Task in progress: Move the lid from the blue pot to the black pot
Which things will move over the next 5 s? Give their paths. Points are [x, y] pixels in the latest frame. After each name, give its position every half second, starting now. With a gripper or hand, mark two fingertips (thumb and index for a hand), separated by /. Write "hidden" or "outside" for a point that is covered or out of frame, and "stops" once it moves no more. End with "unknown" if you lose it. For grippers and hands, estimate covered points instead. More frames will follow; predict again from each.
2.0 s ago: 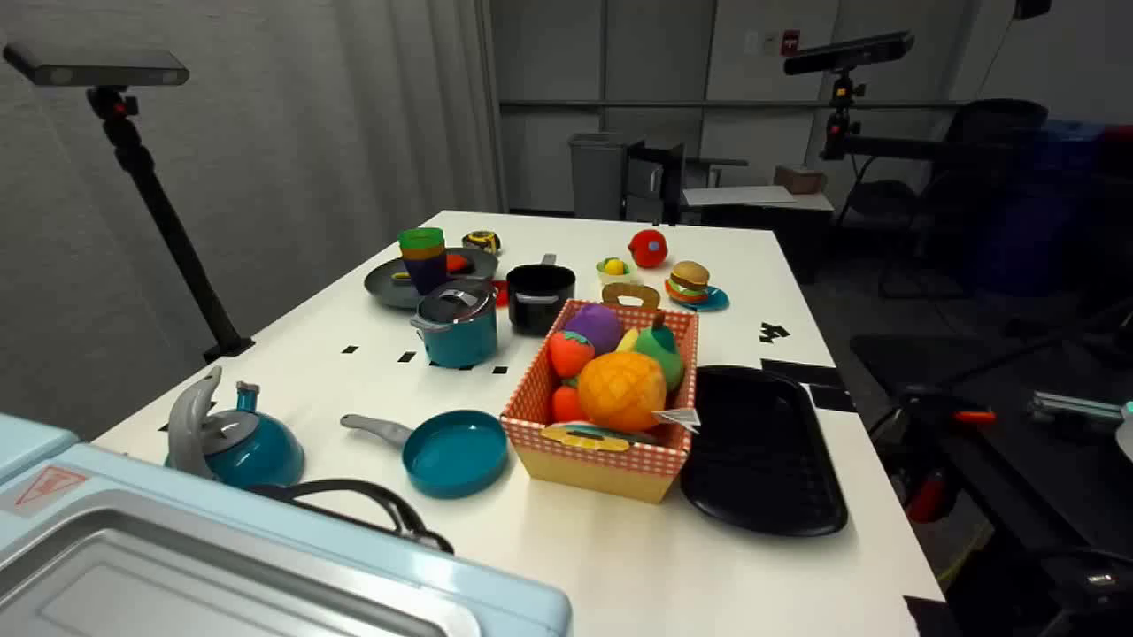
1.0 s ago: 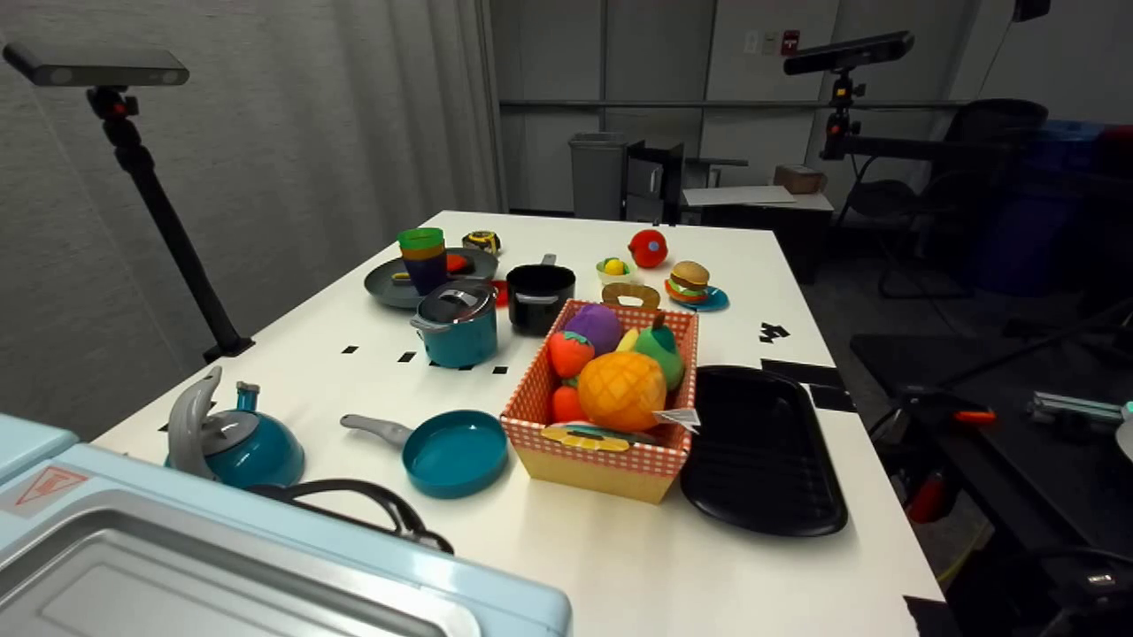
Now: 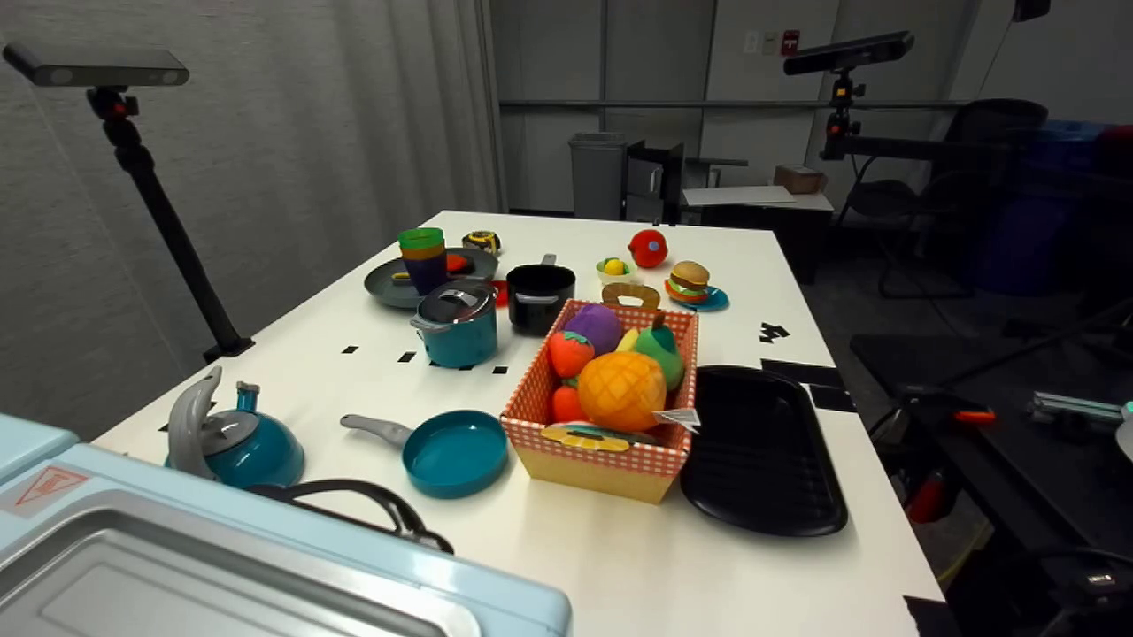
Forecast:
gripper: [1035, 12]/outside [1035, 12]/outside [1033, 14]/outside [974, 14]/[1063, 11] [947, 15]/[1002, 21] [946, 18]/[1001, 25] [942, 15]/[993, 21] outside outside outside [726, 44]/[723, 49]

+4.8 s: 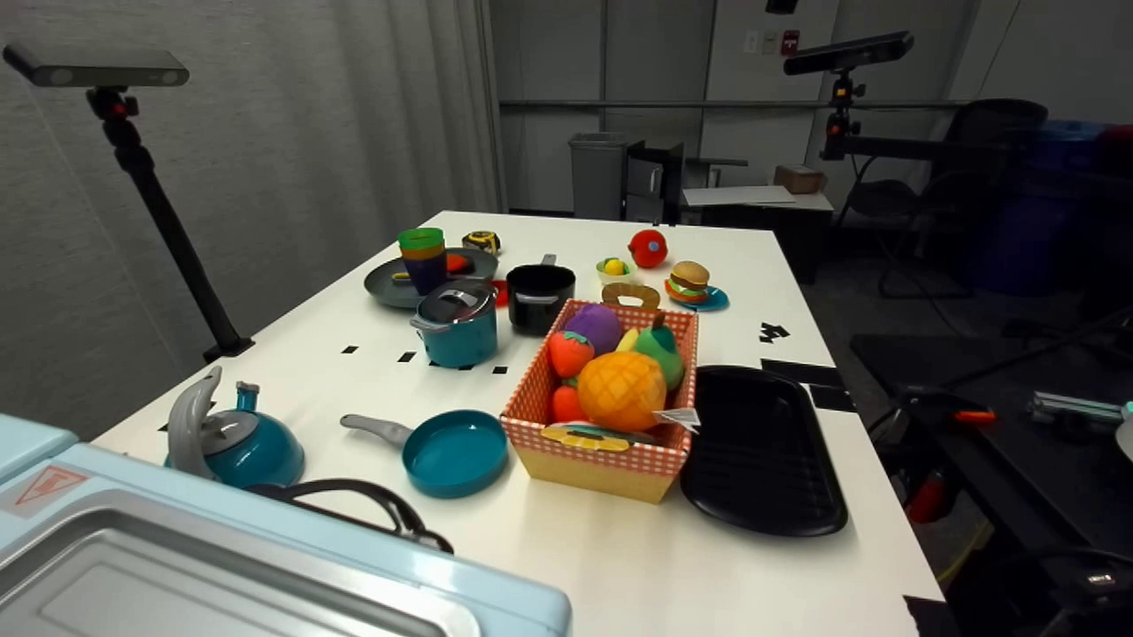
human hand: outside outside outside outside outside [1108, 51]/[1112, 81] outside outside outside [1122, 119]/[1124, 136] [1111, 127]/[1114, 147]
gripper: [775, 10]/[781, 11] [673, 79]/[664, 90] [635, 99]/[622, 112] [635, 104]/[621, 119] [598, 150]/[579, 172] [526, 180]/[495, 207] [498, 183]/[463, 211] [500, 193]/[466, 223] [493, 232]/[458, 263] [490, 253]/[455, 286] [479, 262]/[444, 295]

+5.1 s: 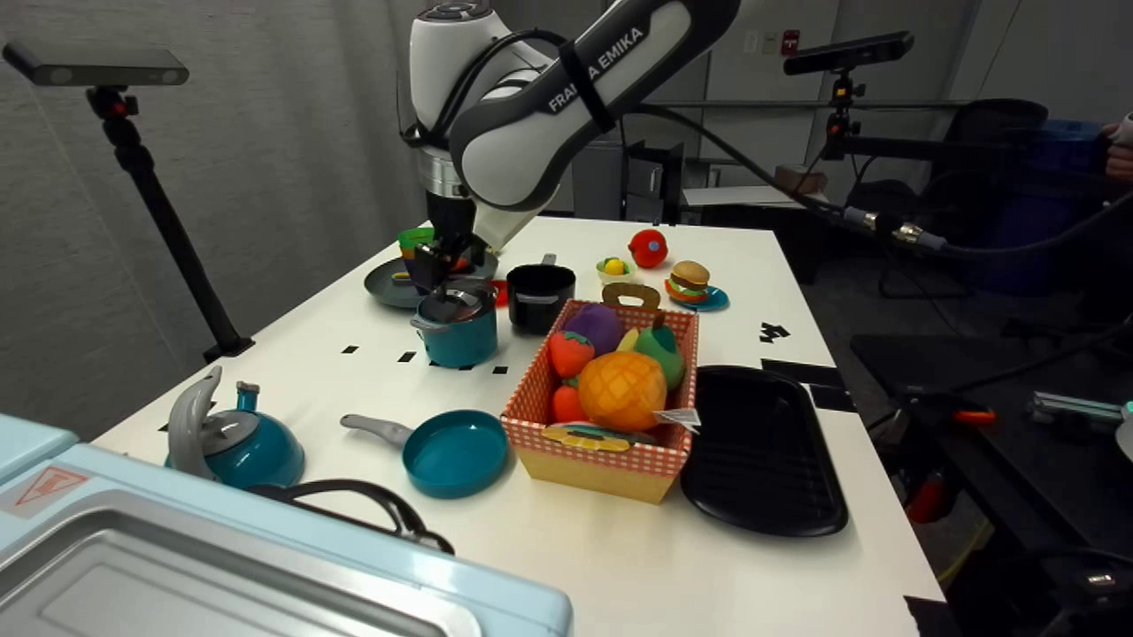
glass pot lid: [455, 303] [455, 303] [455, 303] [457, 296] [457, 273] [455, 234] [487, 242] [522, 252] [539, 264] stops
gripper: [477, 264]/[441, 297] [467, 274]/[432, 309] [460, 282]/[435, 307] [456, 283]/[449, 289] [448, 262]/[441, 268] [443, 212]/[435, 217] [481, 228]/[474, 233] [515, 240]/[508, 244] [535, 252]/[528, 256] stops

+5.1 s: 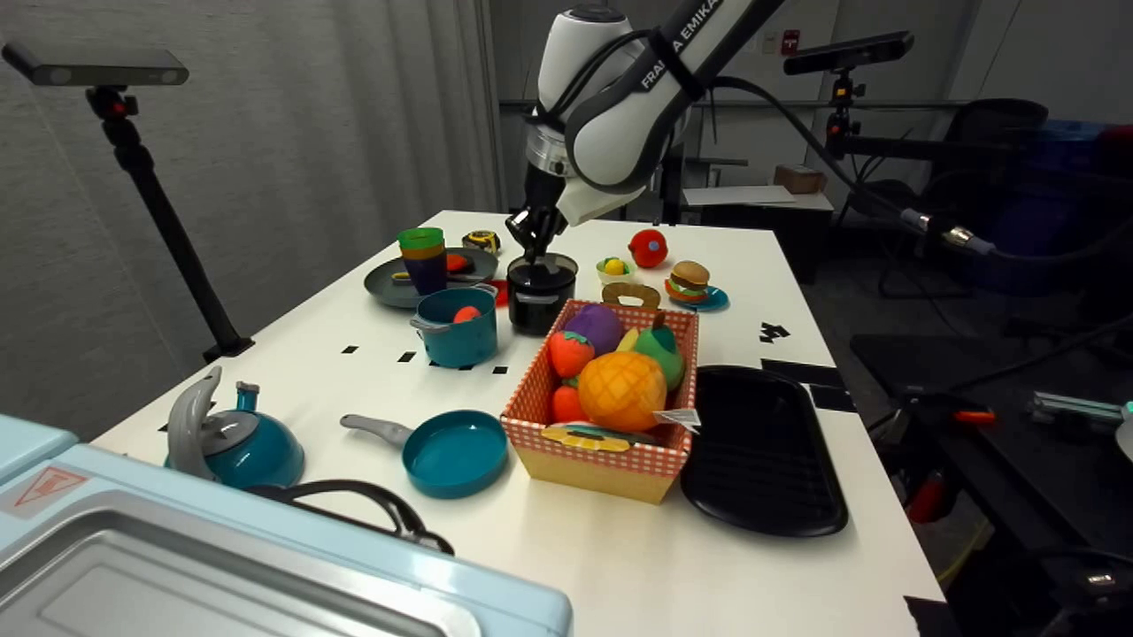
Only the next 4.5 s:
gripper: [537, 256]/[530, 260] [544, 253]/[530, 260] [551, 242]/[515, 259] [525, 215]/[484, 234] [525, 176]/[487, 196] [559, 151]/[533, 172] [578, 139]/[562, 162] [584, 136]/[572, 159] stops

